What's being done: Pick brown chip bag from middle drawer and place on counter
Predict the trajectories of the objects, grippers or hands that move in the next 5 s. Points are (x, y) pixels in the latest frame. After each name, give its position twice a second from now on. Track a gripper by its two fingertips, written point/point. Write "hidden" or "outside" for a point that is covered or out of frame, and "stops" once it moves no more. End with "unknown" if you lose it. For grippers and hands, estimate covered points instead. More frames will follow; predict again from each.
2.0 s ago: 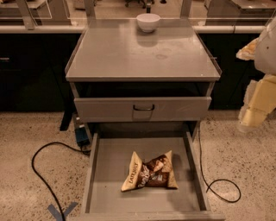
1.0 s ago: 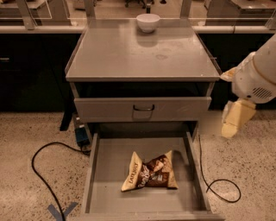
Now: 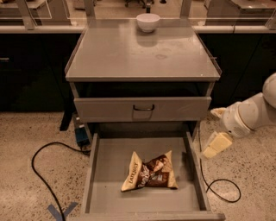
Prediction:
robot gripper: (204, 156)/(211, 111) (196, 165)/(203, 121) (191, 172)/(198, 127) (181, 185)/(188, 141) (173, 194)/(179, 150) (171, 196)/(176, 152) (166, 193)/(169, 152) (162, 194)/(165, 155) (159, 197)/(161, 158) (158, 198)/(159, 160) (157, 197)/(159, 159)

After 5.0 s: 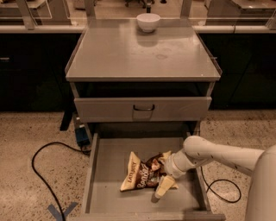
brown chip bag: (149, 172) (149, 173) (148, 173) (147, 173) (147, 174) (146, 174) (146, 174) (140, 157) (135, 140) (133, 134) (132, 128)
robot gripper: (157, 197)/(159, 159) (153, 192)/(156, 154) (150, 193)/(152, 155) (147, 193)/(149, 160) (147, 190)/(149, 163) (146, 186)/(149, 166) (146, 183)/(148, 169) (143, 165)/(145, 150) (139, 147)/(142, 132) (139, 141)/(141, 125) (138, 135)/(141, 118)

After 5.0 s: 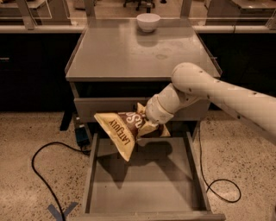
brown chip bag: (132, 128) (131, 103) (129, 76) (135, 50) (143, 38) (151, 37) (157, 45) (159, 48) stops
robot gripper: (138, 135)/(141, 118) (140, 110)/(142, 92) (140, 85)/(143, 66) (143, 60)/(145, 41) (146, 47)/(148, 32) (151, 44)/(152, 31) (155, 52)/(156, 39) (155, 56)/(156, 43) (155, 56)/(156, 42) (154, 59)/(156, 40) (150, 66)/(155, 35)

